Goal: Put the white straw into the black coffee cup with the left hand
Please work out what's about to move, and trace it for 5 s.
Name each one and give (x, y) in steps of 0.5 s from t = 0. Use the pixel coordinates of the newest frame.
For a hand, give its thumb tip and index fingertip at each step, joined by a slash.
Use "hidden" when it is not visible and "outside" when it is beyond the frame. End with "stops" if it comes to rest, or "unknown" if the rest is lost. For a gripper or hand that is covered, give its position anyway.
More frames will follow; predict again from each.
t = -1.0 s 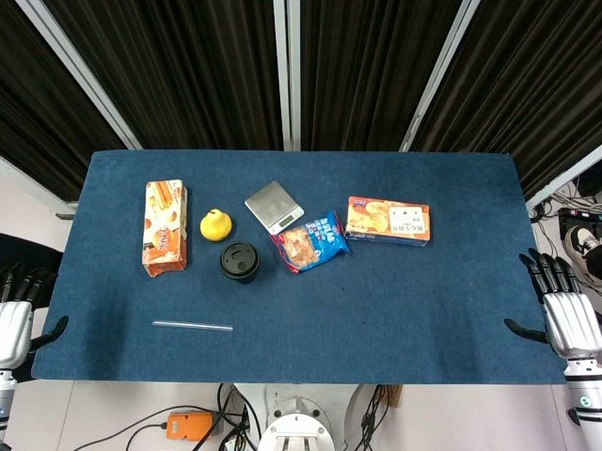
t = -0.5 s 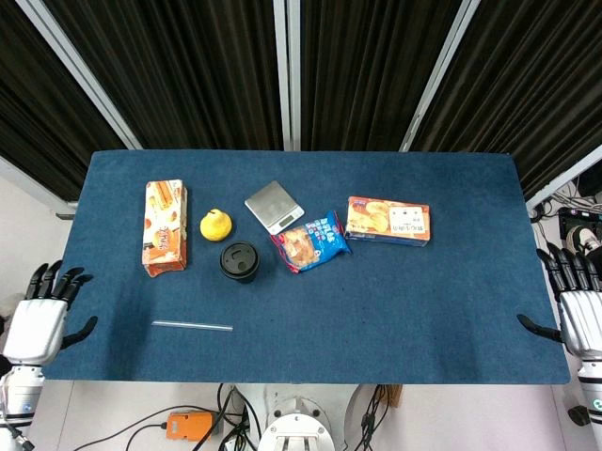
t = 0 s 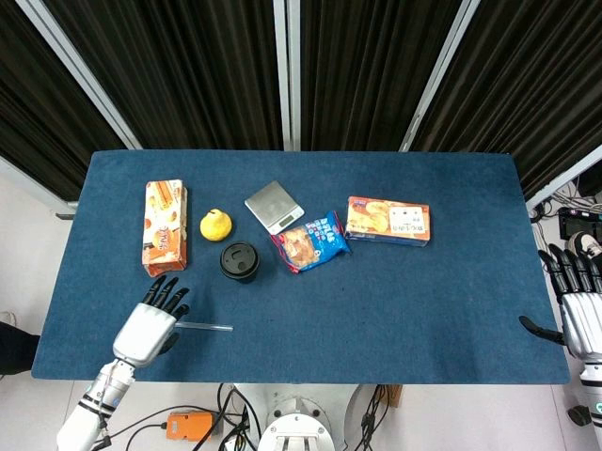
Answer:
white straw: (193, 326) (193, 326) (193, 326) (187, 321) (186, 293) (203, 249) (229, 239) (237, 243) (239, 252) (242, 264) (243, 266)
left robot hand: (177, 335)/(188, 307) (198, 335)/(210, 308) (199, 334)/(210, 309) (196, 324)/(201, 304) (195, 292)/(190, 276) (205, 249)/(191, 228) (230, 238)/(218, 219) (238, 243)/(230, 225) (240, 250)/(234, 232) (239, 257)/(238, 236) (207, 257)/(205, 229)
right robot hand: (520, 318)/(539, 251) (517, 319)/(535, 252) (515, 318)/(534, 252) (513, 320)/(529, 254) (505, 326)/(518, 260) (497, 331)/(504, 267) (496, 333)/(503, 268) (497, 333)/(504, 268) (497, 332)/(505, 268) (499, 331)/(508, 266) (505, 328)/(516, 263)

